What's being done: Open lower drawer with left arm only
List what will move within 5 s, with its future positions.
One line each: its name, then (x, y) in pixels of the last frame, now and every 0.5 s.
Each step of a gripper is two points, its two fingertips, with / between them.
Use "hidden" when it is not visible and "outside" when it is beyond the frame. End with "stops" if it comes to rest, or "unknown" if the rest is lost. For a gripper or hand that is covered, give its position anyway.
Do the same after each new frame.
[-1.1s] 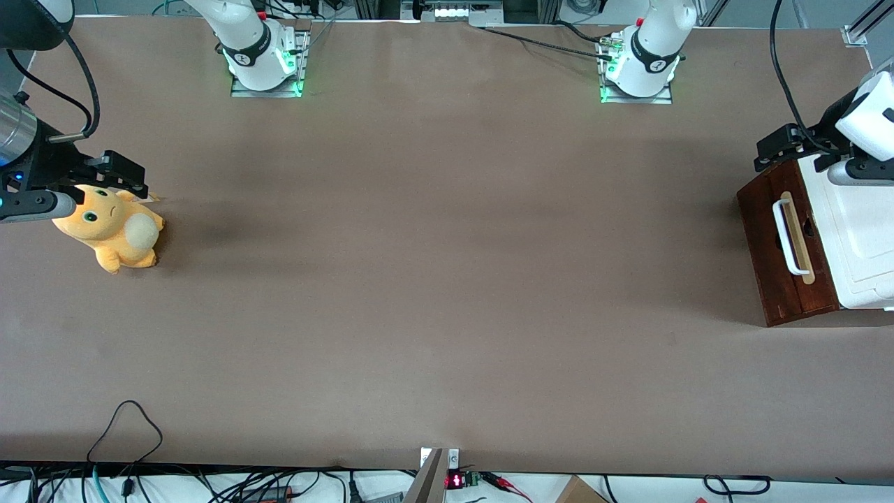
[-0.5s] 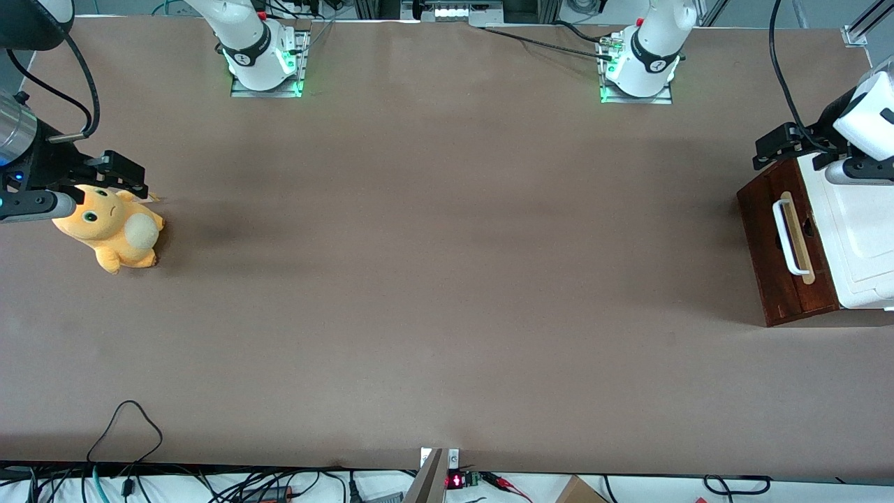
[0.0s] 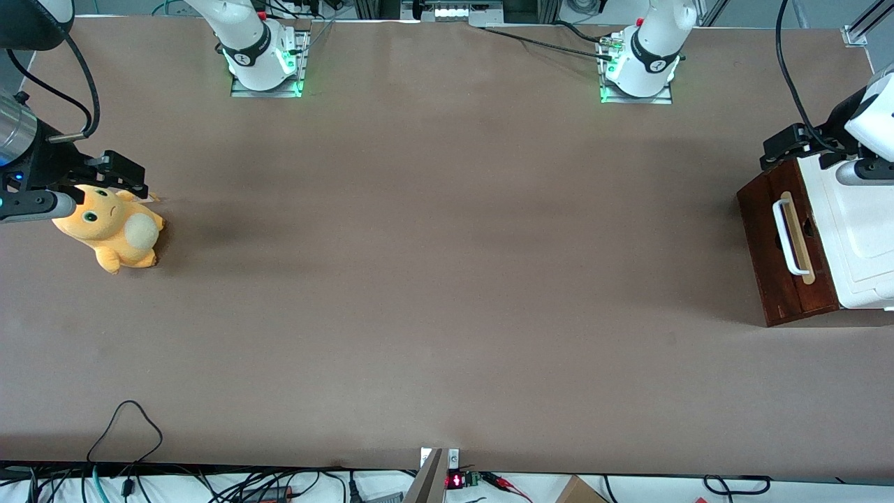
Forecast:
gripper: (763, 165)/(819, 165) (763, 165)/(819, 165) (757, 186)/(816, 177) (740, 192)/(788, 175) (749, 209)/(783, 196) (761, 228)/(788, 217) (769, 242)/(794, 230) (781, 242)/(802, 231) (784, 239)/(799, 232) (789, 237)/(801, 231) (795, 234)/(800, 231)

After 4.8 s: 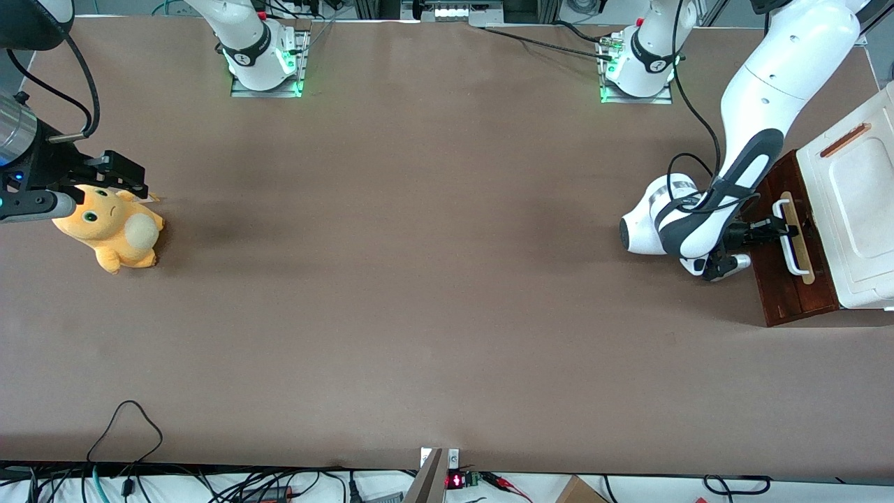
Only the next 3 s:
wooden lower drawer with white handle: (819, 238) (800, 238) (781, 238) stops
gripper: (794, 234)/(800, 231) (790, 235)/(796, 232) (751, 239)/(756, 236) (745, 241)/(752, 237) (717, 251)/(746, 238) (689, 246)/(737, 233) (717, 219)/(772, 213)

